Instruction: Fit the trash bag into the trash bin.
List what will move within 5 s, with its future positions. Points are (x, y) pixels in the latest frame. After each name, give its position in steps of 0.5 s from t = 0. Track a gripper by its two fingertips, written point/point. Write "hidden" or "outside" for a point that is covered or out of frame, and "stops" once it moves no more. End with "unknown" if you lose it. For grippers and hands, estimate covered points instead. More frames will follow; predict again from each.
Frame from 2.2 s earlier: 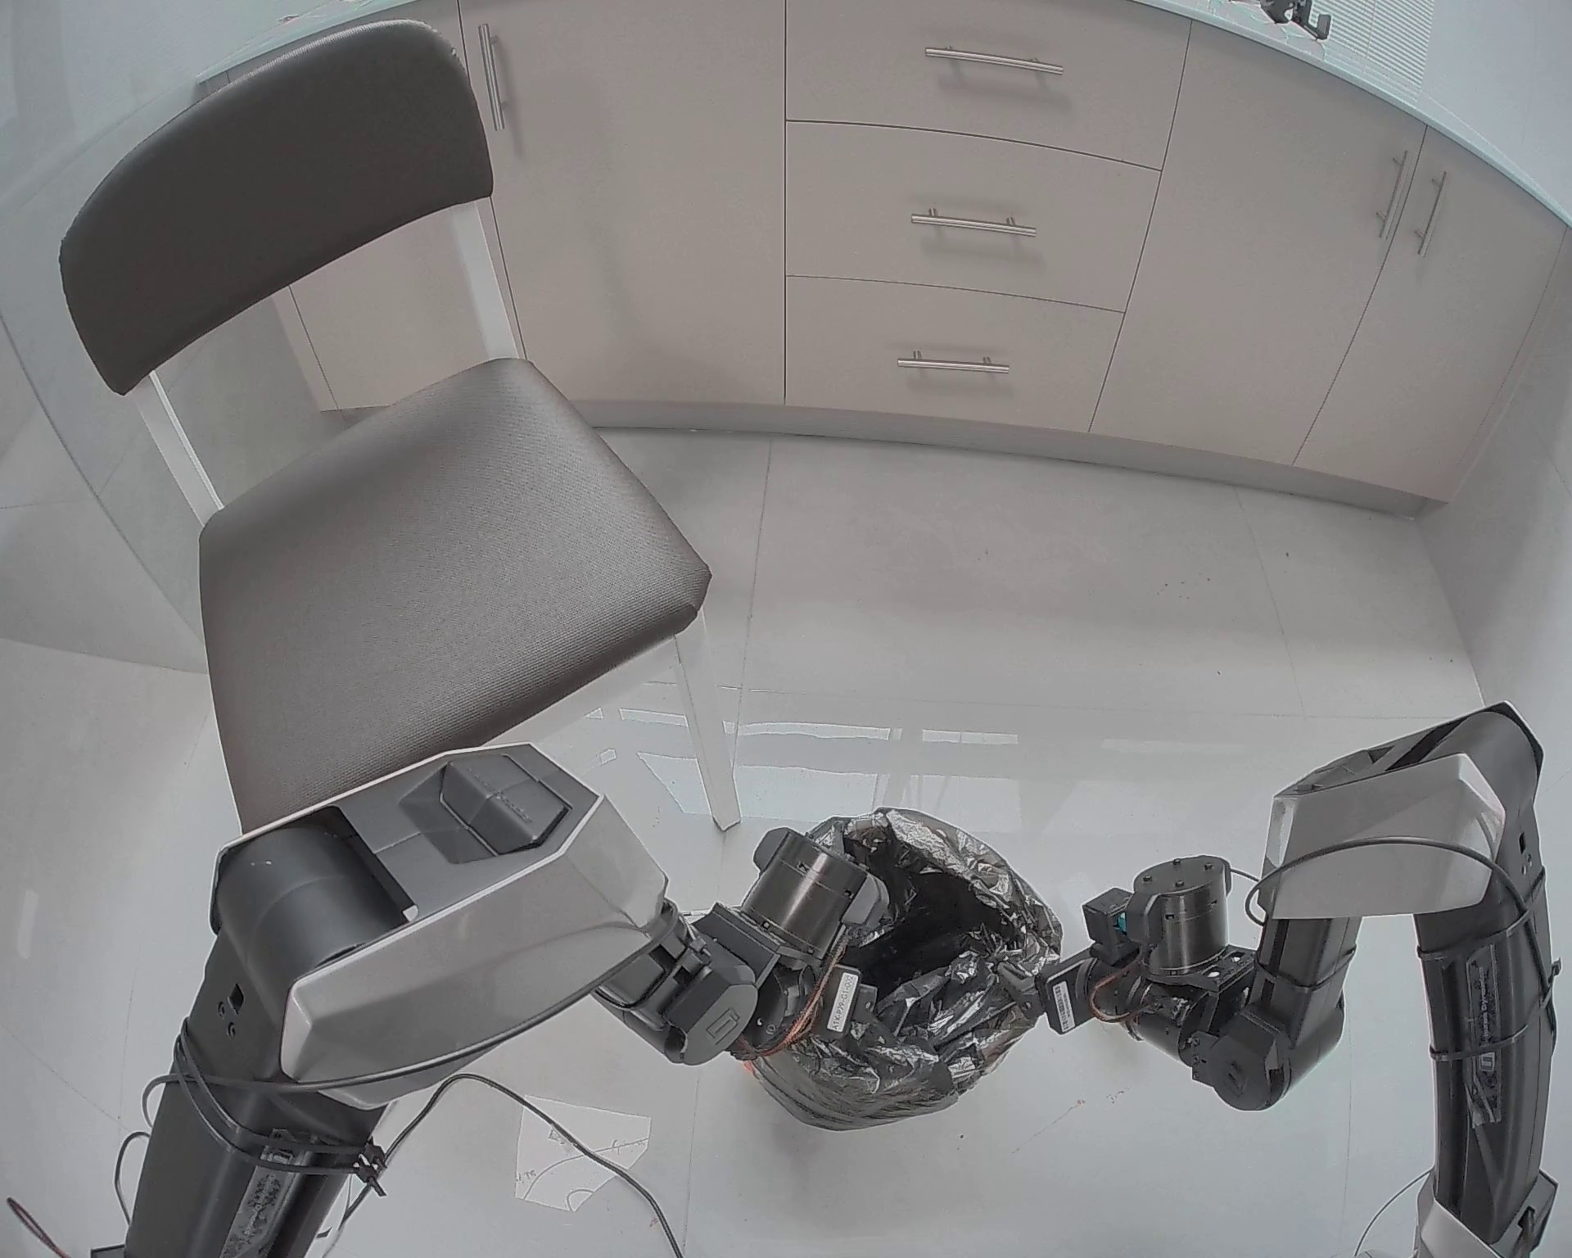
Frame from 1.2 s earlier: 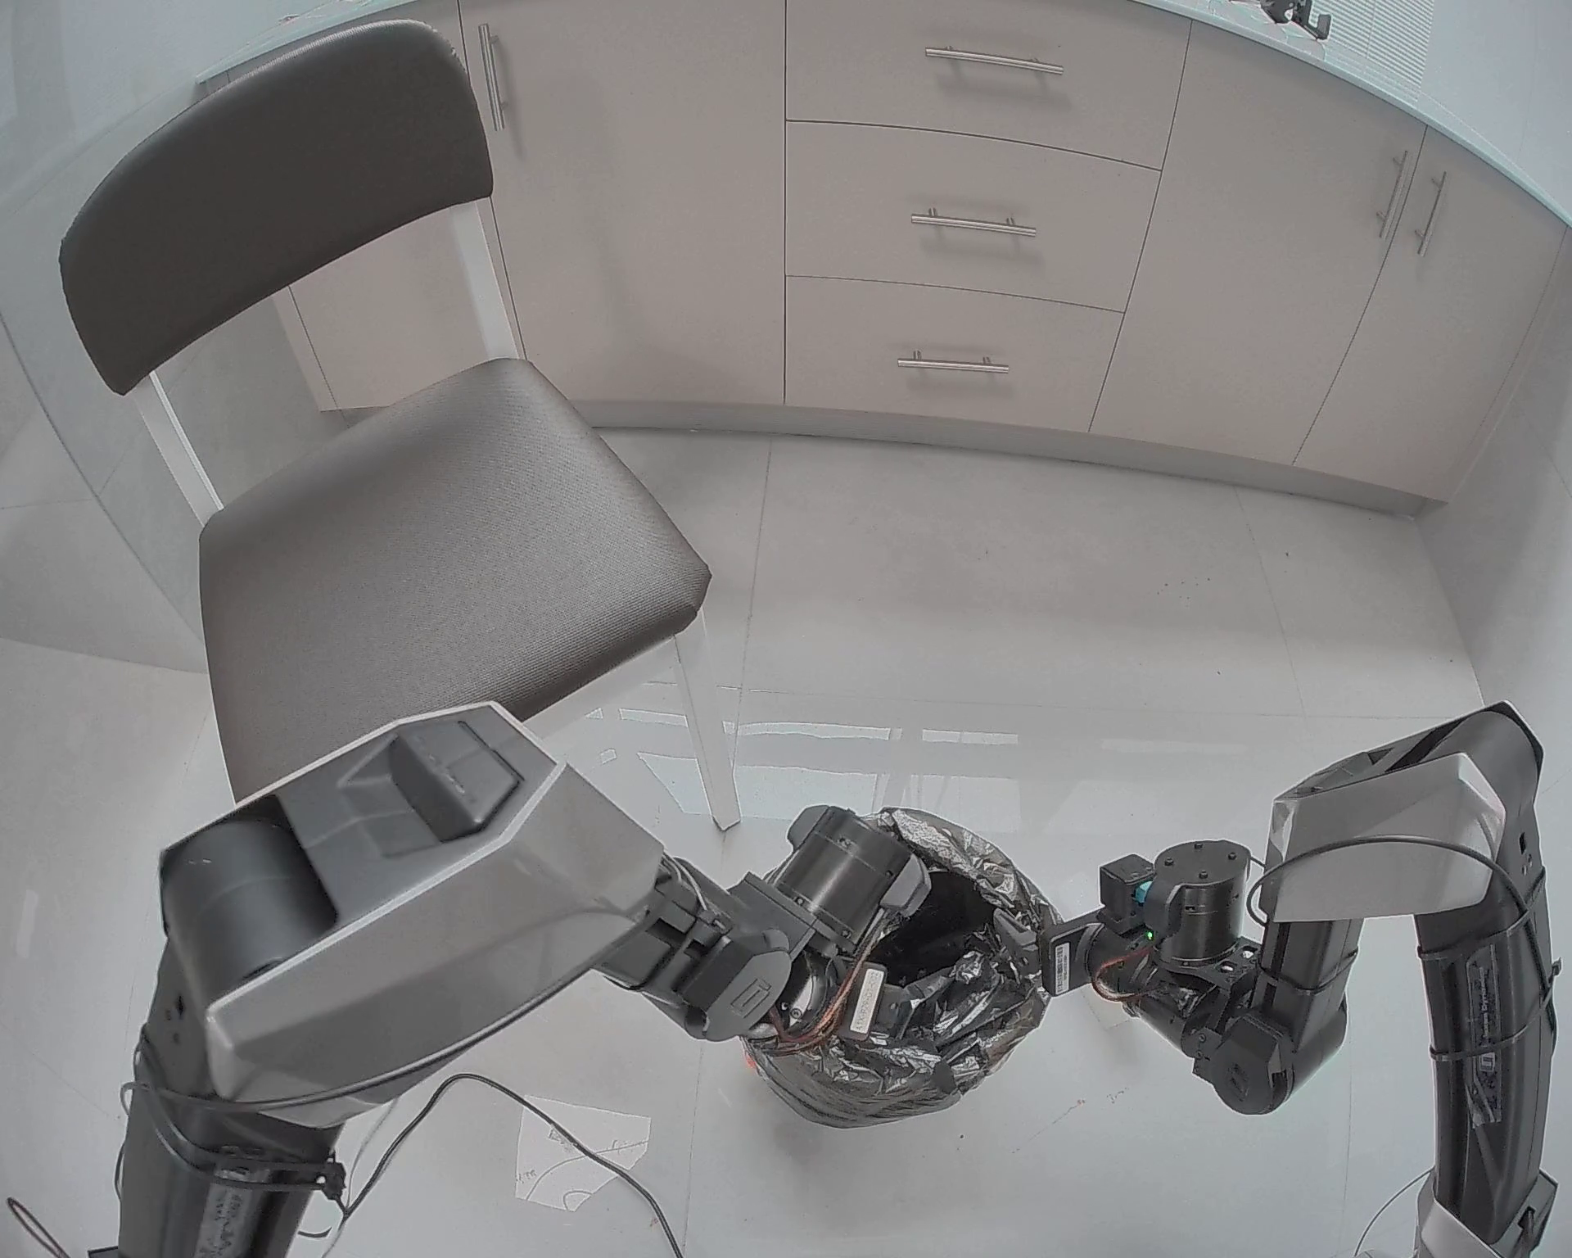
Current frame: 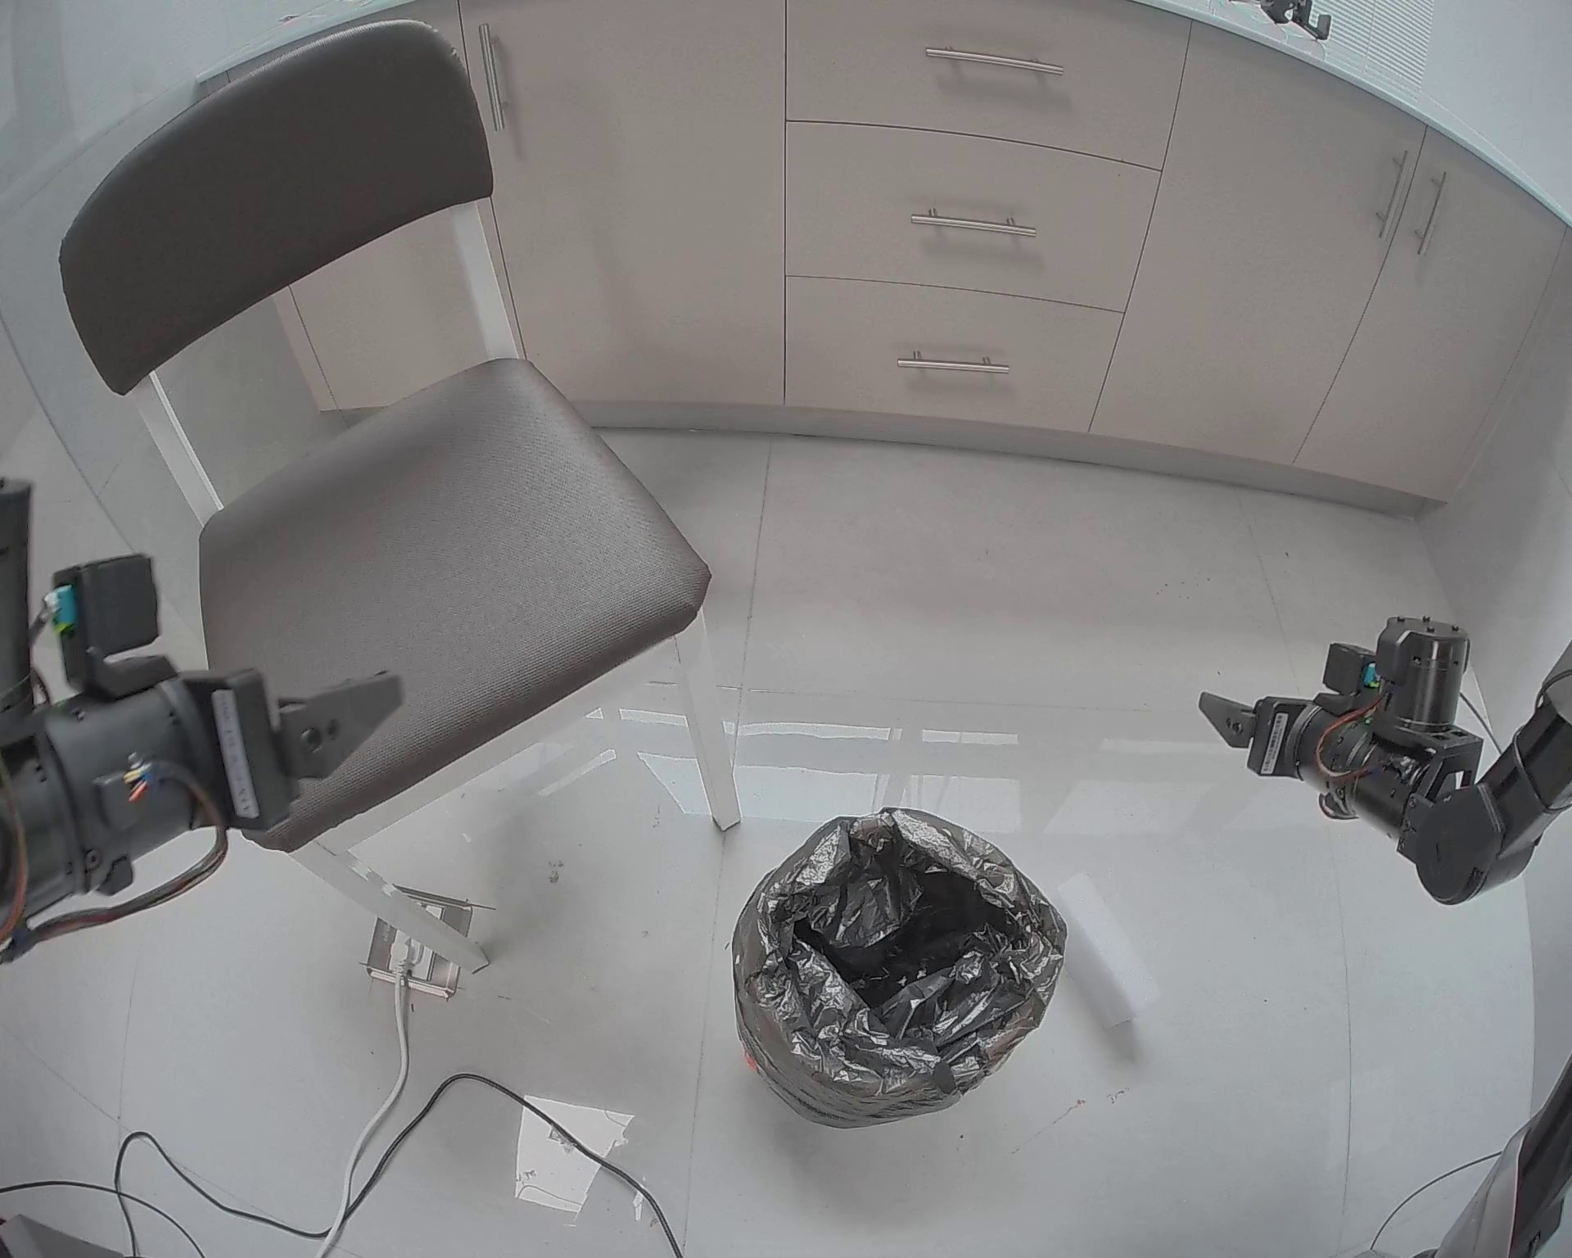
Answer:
robot's left gripper: (247, 701)/(390, 700) (32, 914)/(139, 951) (25, 1025)/(123, 1057) (28, 1033)/(124, 1055) (70, 1043)/(173, 1092) (48, 1045)/(145, 1072) (80, 1050)/(187, 1105) (108, 1061)/(223, 1140) stops
robot's right gripper: (1210, 701)/(1299, 709) (1233, 653)/(1320, 665) (1236, 641)/(1321, 653) (1228, 631)/(1313, 644) (1205, 628)/(1288, 640) (1191, 629)/(1269, 641) (1100, 666)/(1181, 664) (1067, 697)/(1146, 693) (1043, 791)/(1120, 775) (1046, 920)/(1119, 896) (1048, 932)/(1117, 910)

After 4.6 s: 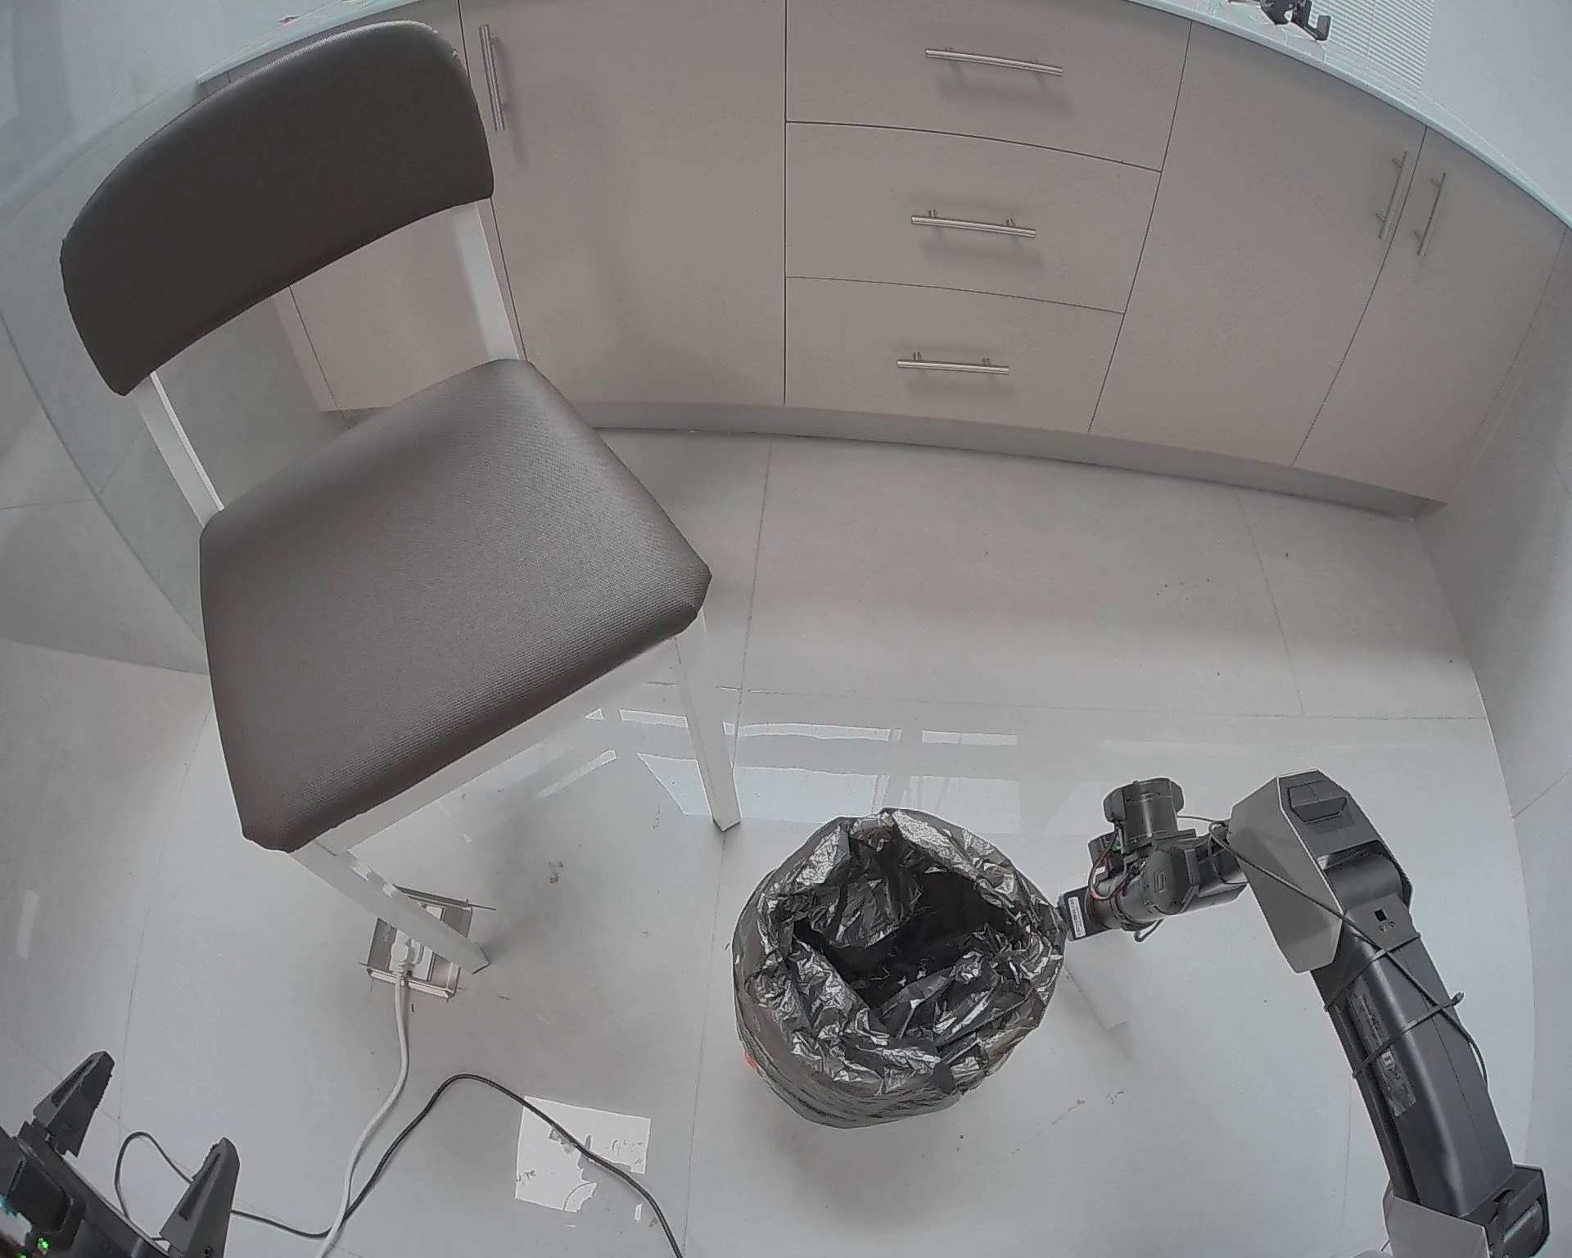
white foam roll: (1105, 948) (1100, 946) (1111, 912) (1129, 836) (1102, 746) (1009, 785) (946, 906) (910, 982) (897, 974) stops
robot's right gripper: (1046, 924)/(1119, 901) (1055, 930)/(1112, 911) (1081, 913)/(1107, 905) (1110, 814)/(1138, 806) (1070, 686)/(1103, 673) (897, 753)/(933, 725) (830, 893)/(859, 859) (855, 975)/(878, 943) (832, 946)/(856, 914) (808, 963)/(870, 884) (809, 929)/(886, 837)

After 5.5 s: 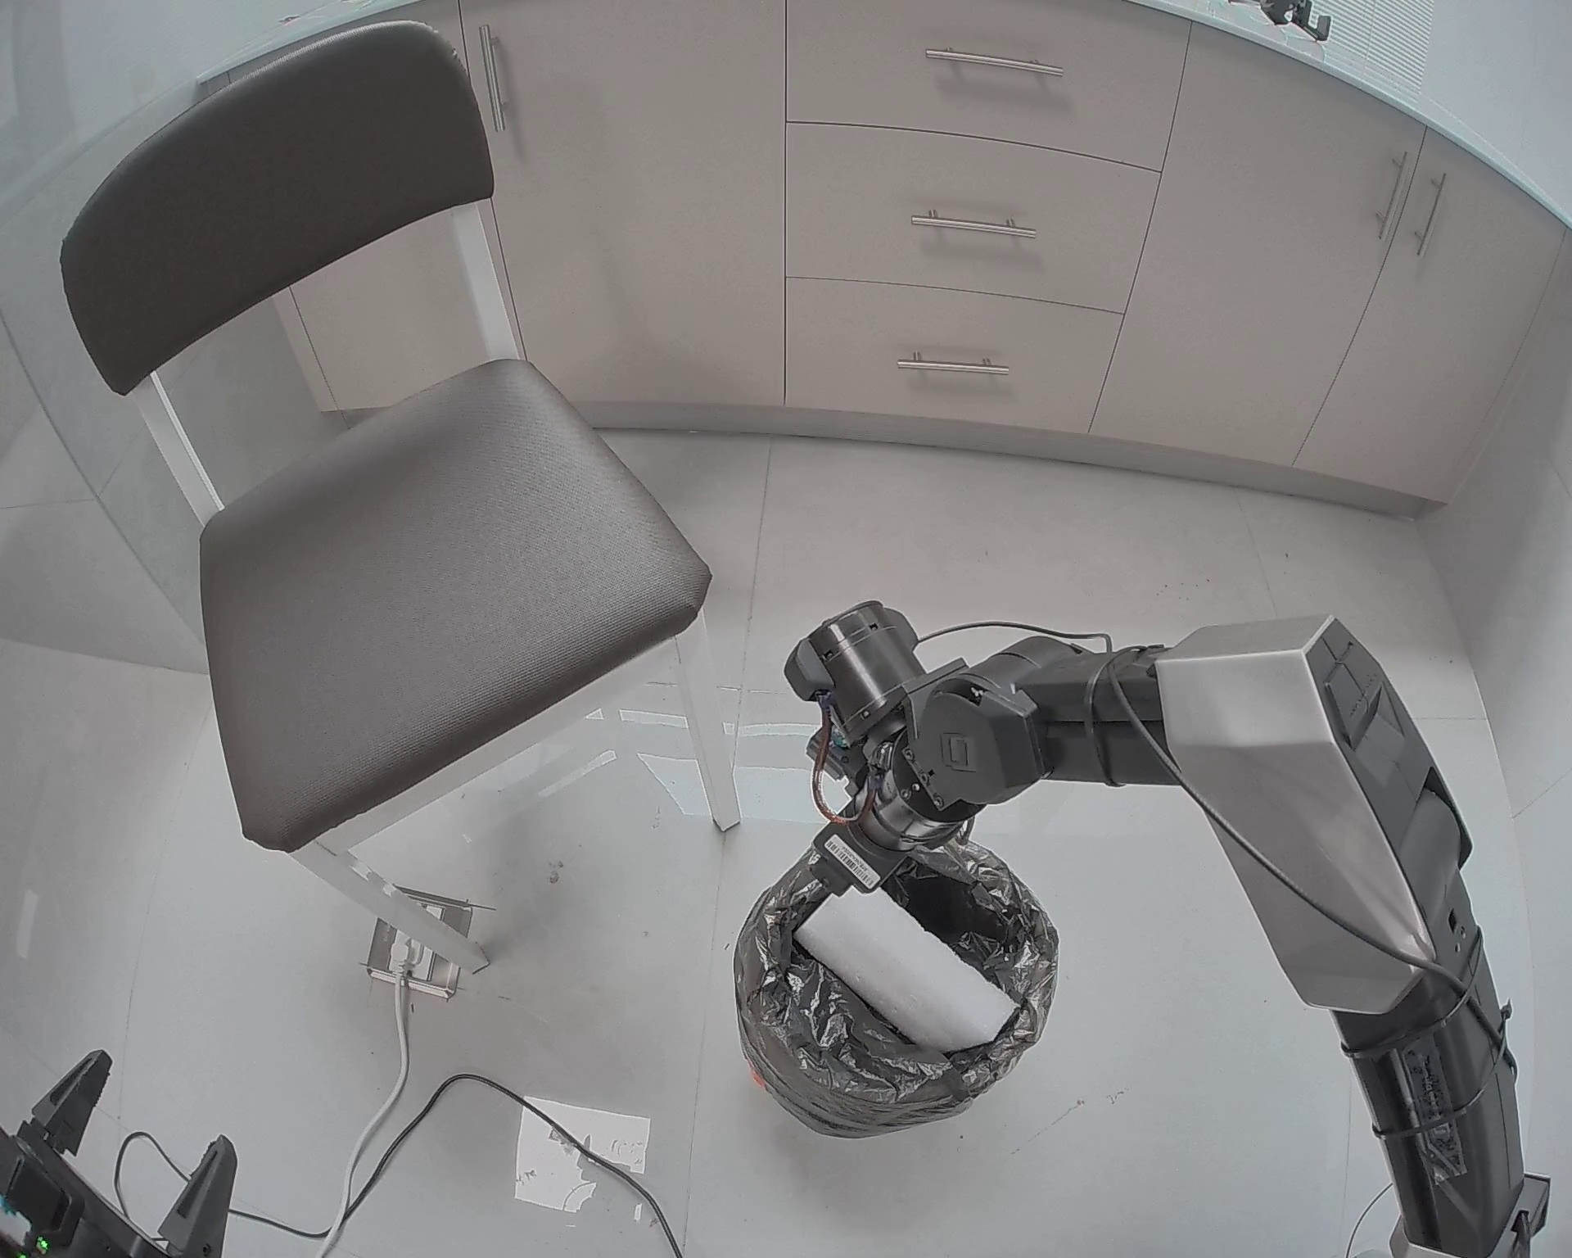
robot's right gripper: (833, 871)/(915, 783) (854, 842)/(857, 838) (841, 890)/(844, 885) (852, 915)/(855, 911) (854, 906)/(858, 902) (861, 886)/(865, 882) (879, 902)/(882, 898) (874, 918)/(878, 914) (872, 936)/(875, 933) (883, 948)/(887, 945) (882, 959)/(886, 956)

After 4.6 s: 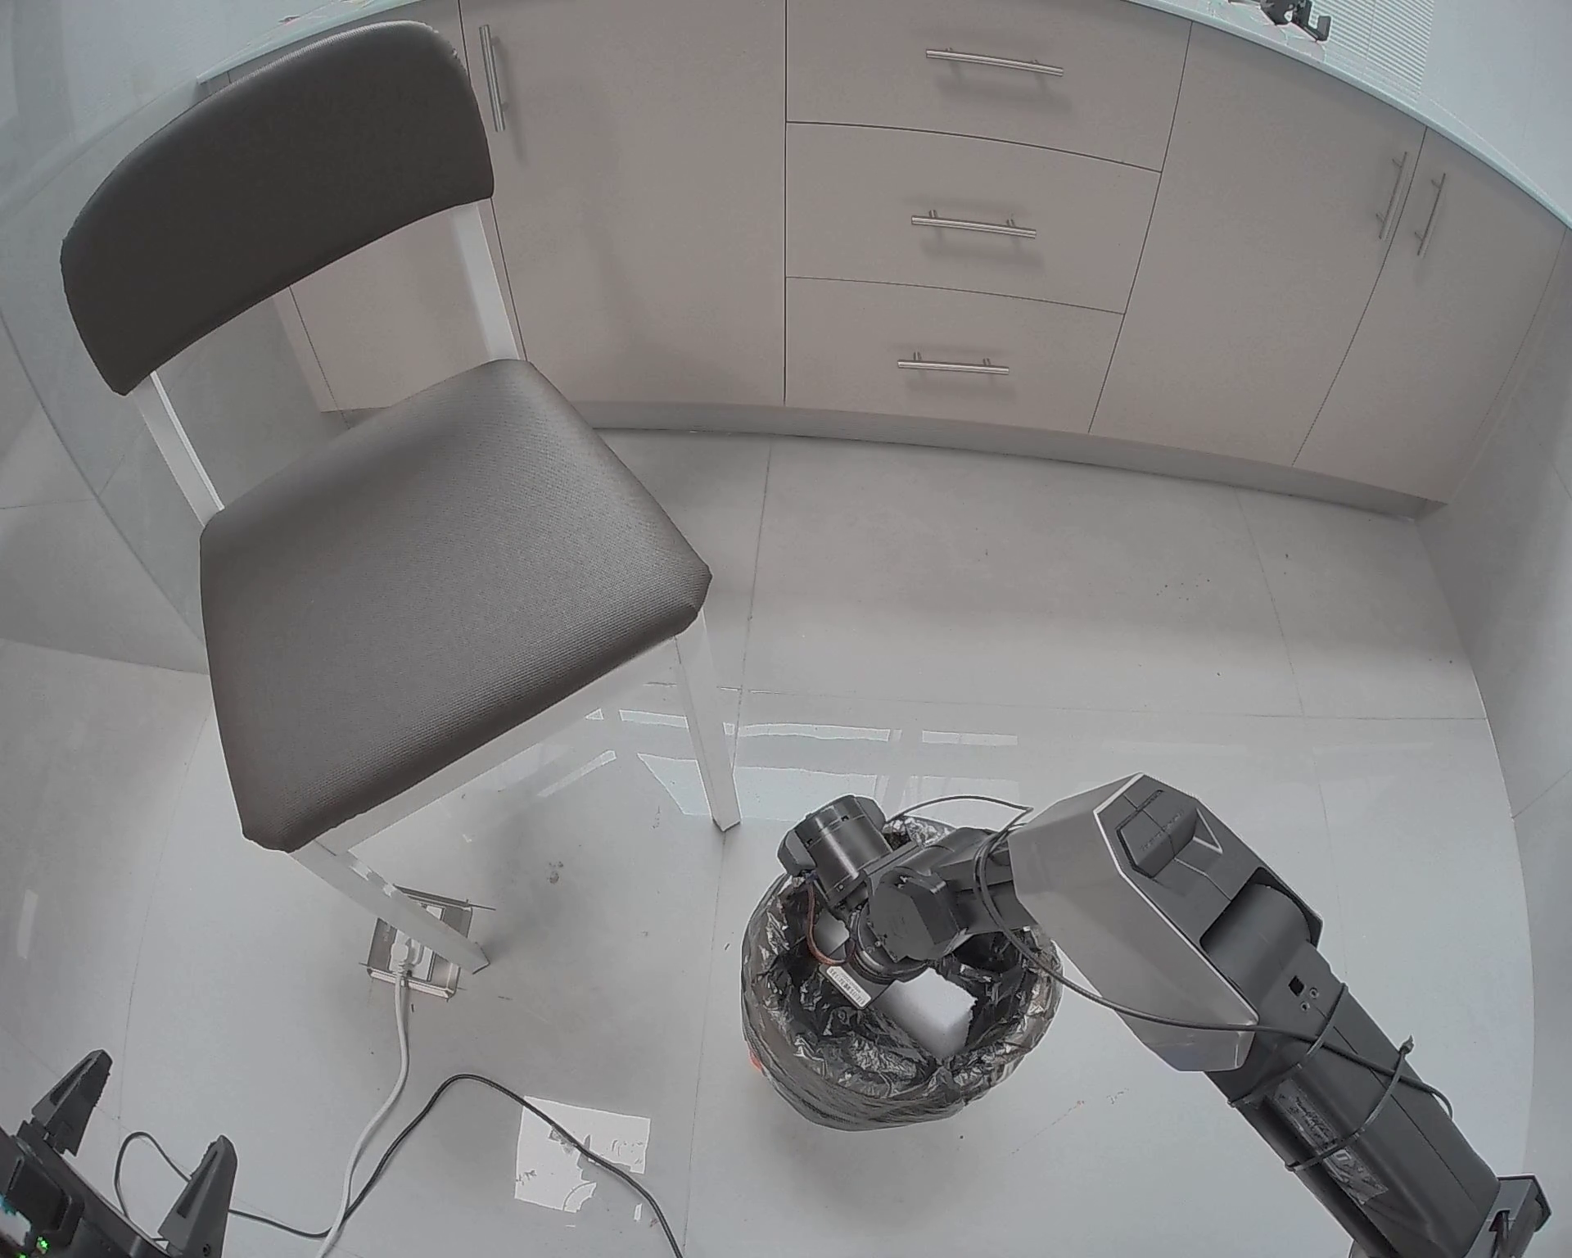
robot's right gripper: (883, 951)/(887, 947) (882, 962)/(885, 959) (886, 969)/(890, 966) (891, 972)/(894, 969) (891, 969)/(894, 966) (938, 937)/(941, 933) (1009, 840)/(1013, 835) (1159, 693)/(1164, 687) (1463, 522)/(1467, 516) outside outside

